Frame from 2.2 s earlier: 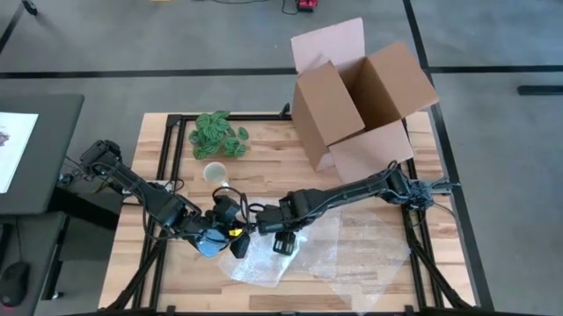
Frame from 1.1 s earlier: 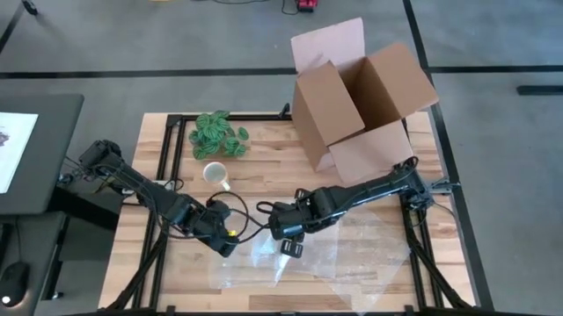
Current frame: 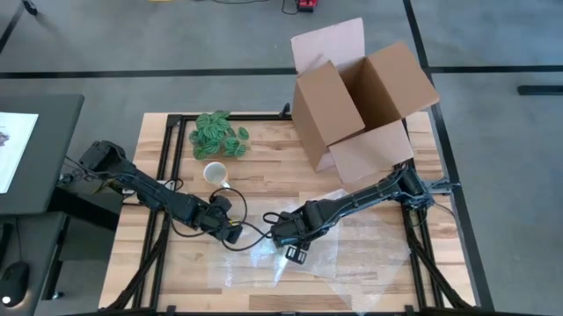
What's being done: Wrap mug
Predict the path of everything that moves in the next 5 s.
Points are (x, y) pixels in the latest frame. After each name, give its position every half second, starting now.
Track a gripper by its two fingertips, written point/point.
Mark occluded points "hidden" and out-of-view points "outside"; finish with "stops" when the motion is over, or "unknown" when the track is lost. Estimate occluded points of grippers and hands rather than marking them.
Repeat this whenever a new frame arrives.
bubble wrap sheet with mug: (252, 246) (255, 246) (255, 247) (251, 246) (250, 246) (250, 246) (252, 246) (257, 247) (262, 249) (266, 250) (266, 251)
left gripper: (229, 235)/(226, 231) (252, 235)/(249, 230) (267, 235)/(264, 230) (234, 232)/(232, 227) (220, 222)/(218, 218) (222, 223)/(220, 218) (239, 225)/(237, 220) (259, 228)/(257, 222) (272, 236)/(271, 231) (284, 247)/(283, 243) (282, 257)/(281, 253)
right gripper: (275, 245)/(281, 230) (274, 245)/(280, 231) (272, 245)/(278, 230) (272, 245)/(278, 230) (272, 245)/(278, 230) (272, 244)/(278, 229) (272, 243)/(278, 229) (271, 243)/(277, 228) (274, 239)/(282, 228) (278, 234)/(291, 230) (278, 235)/(294, 235)

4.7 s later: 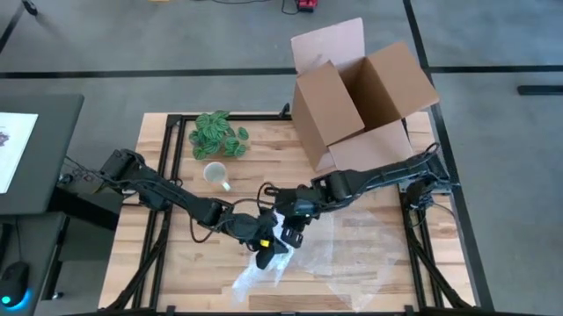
left gripper: (288, 251)/(287, 247) (278, 261)/(278, 257) (264, 275)/(267, 272) (260, 275)/(262, 272) (241, 278)/(244, 274) (236, 254)/(240, 246) (256, 264)/(259, 251) (258, 262)/(260, 254) (255, 265)/(258, 253) (255, 265)/(257, 247) (268, 252)/(265, 240)
right gripper: (280, 232)/(294, 231) (278, 236)/(294, 236) (278, 237)/(294, 237) (277, 235)/(293, 235) (276, 237)/(292, 237) (275, 237)/(291, 237) (277, 237)/(293, 237) (278, 238)/(294, 238) (278, 239)/(294, 239) stops

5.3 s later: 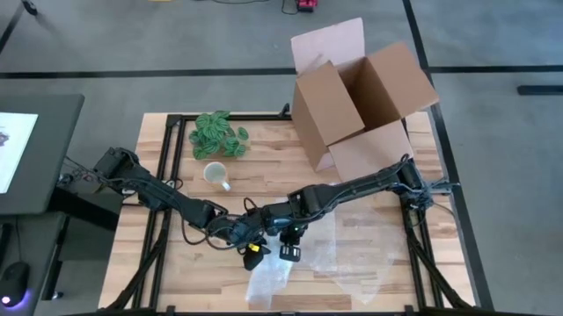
bubble wrap sheet with mug: (274, 255) (280, 252) (279, 253) (275, 253) (276, 253) (277, 253) (277, 253) (285, 251) stops
left gripper: (271, 253)/(267, 241) (267, 250)/(264, 238) (261, 250)/(258, 238) (259, 247)/(255, 236) (243, 245)/(239, 234) stops
right gripper: (280, 241)/(296, 242) (279, 241)/(295, 242) (278, 241)/(293, 242) (275, 239)/(291, 241) (274, 239)/(290, 241) (274, 240)/(290, 242) (274, 242)/(290, 244) stops

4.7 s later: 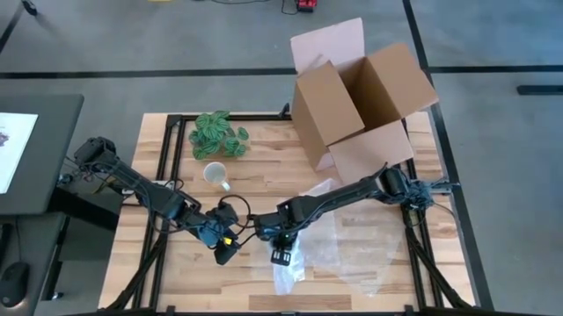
left gripper: (242, 247)/(238, 236) (244, 248)/(240, 237) (243, 248)/(240, 237) (243, 248)/(239, 237) (243, 248)/(240, 238) (245, 249)/(241, 238) (246, 249)/(242, 238) (241, 252)/(238, 241) (254, 264)/(255, 252) (271, 262)/(271, 252) (282, 253)/(281, 244)
right gripper: (278, 250)/(287, 251) (281, 242)/(291, 244) (282, 244)/(291, 246) (282, 246)/(291, 248) (280, 246)/(289, 248) (277, 245)/(287, 246) (274, 243)/(286, 245) (279, 247)/(289, 248) (280, 243)/(291, 245) (289, 239)/(300, 243) (299, 241)/(309, 242)

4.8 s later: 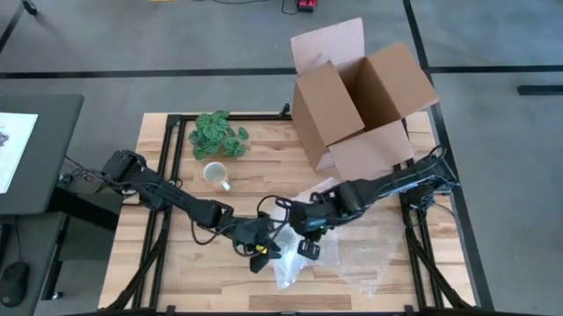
bubble wrap sheet with mug: (289, 244) (291, 239) (292, 233) stops
spare clear bubble wrap sheets: (338, 239) (338, 233) (338, 228) stops
left gripper: (281, 257)/(281, 248) (282, 247)/(281, 238) (282, 237)/(281, 228) (282, 237)/(281, 228) (279, 228)/(274, 218) (281, 235)/(278, 225) (283, 239)/(280, 229) (280, 235)/(277, 226) (277, 233)/(273, 225) (271, 233)/(268, 225) (269, 233)/(265, 224)
right gripper: (300, 239)/(311, 243) (297, 243)/(307, 240) (295, 248)/(302, 237) (283, 238)/(293, 232) (288, 236)/(297, 228) (287, 235)/(299, 232) (287, 233)/(300, 235) (287, 231)/(301, 235) (287, 231)/(301, 236) (286, 232)/(301, 238) (285, 228)/(299, 234)

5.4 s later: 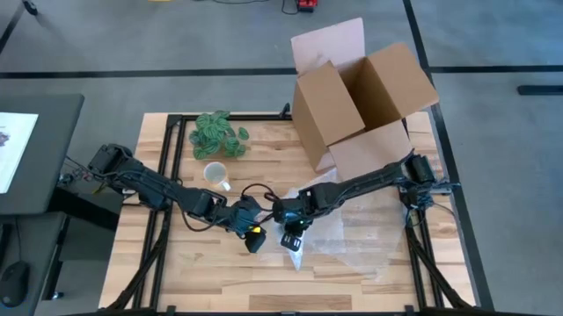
bubble wrap sheet with mug: (290, 233) (291, 233) (289, 233) (291, 233) (291, 233) (291, 233) (292, 233) (298, 237) (320, 248) (343, 259) (362, 268)
spare clear bubble wrap sheets: (338, 228) (338, 228) (338, 228) (338, 228) (338, 228) (338, 228) (338, 228) (338, 229) (338, 234) (338, 239) (338, 242)
left gripper: (267, 233)/(263, 224) (257, 229)/(253, 220) (253, 231)/(251, 222) (247, 242)/(243, 232) (245, 243)/(241, 234) (241, 243)/(238, 233) (239, 244)/(235, 234) (243, 238)/(240, 229) (272, 209)/(269, 201) (301, 180)/(299, 174) (324, 157)/(322, 152)
right gripper: (284, 228)/(298, 234) (281, 229)/(296, 235) (289, 221)/(304, 228) (281, 223)/(296, 232) (281, 222)/(296, 231) (281, 213)/(298, 220) (281, 217)/(298, 223) (285, 225)/(303, 231) (309, 234)/(326, 241) (332, 242)/(349, 250) (351, 248)/(368, 258)

